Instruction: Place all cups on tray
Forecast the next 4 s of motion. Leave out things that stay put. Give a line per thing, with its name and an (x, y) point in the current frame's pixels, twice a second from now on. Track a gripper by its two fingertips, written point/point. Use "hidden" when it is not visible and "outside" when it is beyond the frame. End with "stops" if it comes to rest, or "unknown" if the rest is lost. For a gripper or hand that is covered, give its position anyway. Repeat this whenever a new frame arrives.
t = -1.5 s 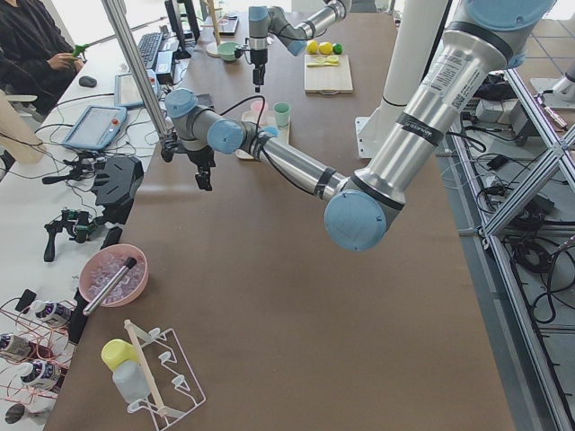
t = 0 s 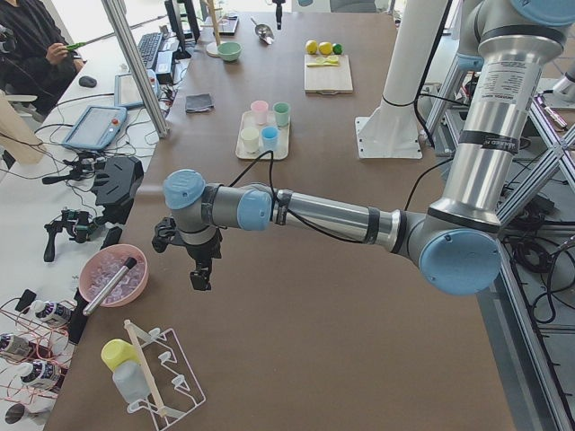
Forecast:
robot's left gripper: (209, 287)/(219, 259) (213, 298)/(223, 268) (231, 299)/(237, 267) (248, 315)/(252, 282) stops
robot's right gripper: (279, 31)/(279, 25) (282, 25)/(280, 19) (287, 22)/(286, 15) (293, 20)/(293, 14) (297, 20)/(297, 14) stops

